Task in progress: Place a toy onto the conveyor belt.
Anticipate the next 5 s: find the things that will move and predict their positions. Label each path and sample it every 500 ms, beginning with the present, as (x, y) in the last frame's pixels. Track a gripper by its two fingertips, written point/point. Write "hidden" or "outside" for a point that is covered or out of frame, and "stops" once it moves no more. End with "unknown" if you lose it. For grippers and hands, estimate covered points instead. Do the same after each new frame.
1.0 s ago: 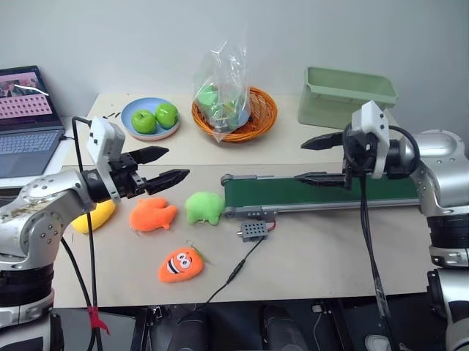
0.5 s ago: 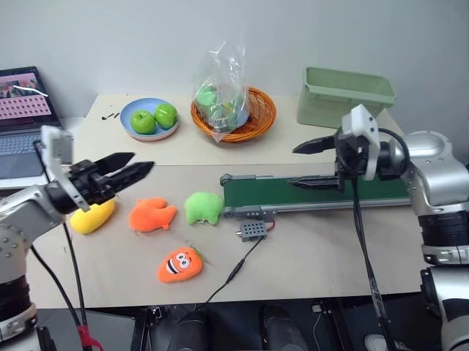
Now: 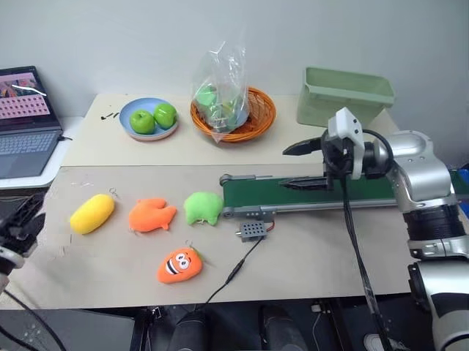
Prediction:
yellow plush bee: (93, 214) (93, 214) (93, 214) (97, 203) (169, 118) (225, 163) (254, 169) (250, 192) (268, 200) (305, 197) (342, 195)
left gripper: (45, 192)/(45, 214) (49, 223)/(53, 246) (78, 208)/(81, 231) (86, 209)/(86, 222) (158, 121)/(156, 130) (221, 159)/(218, 171) (249, 165)/(245, 176) (240, 190)/(235, 200) (233, 187)/(225, 209) (218, 146)/(232, 175) (207, 149)/(222, 174)
right gripper: (282, 154)/(278, 183) (286, 150)/(282, 179) (293, 147)/(288, 178) (295, 146)/(289, 177) (294, 146)/(288, 176) (305, 146)/(297, 177) (312, 147)/(302, 178) (314, 146)/(302, 177) (314, 146)/(302, 177) (315, 148)/(304, 180) (311, 150)/(302, 181)

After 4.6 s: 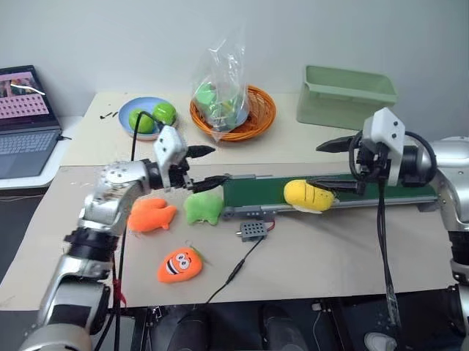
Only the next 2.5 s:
yellow plush bee: (309, 196) (350, 195) (390, 193) (426, 190) hidden hidden
left gripper: (215, 149)/(229, 177) (204, 148)/(221, 174) (193, 148)/(212, 170) (194, 150)/(213, 170) (199, 156)/(215, 175) (195, 163)/(210, 184)
right gripper: (316, 150)/(305, 181) (310, 150)/(301, 181) (303, 150)/(297, 181) stops

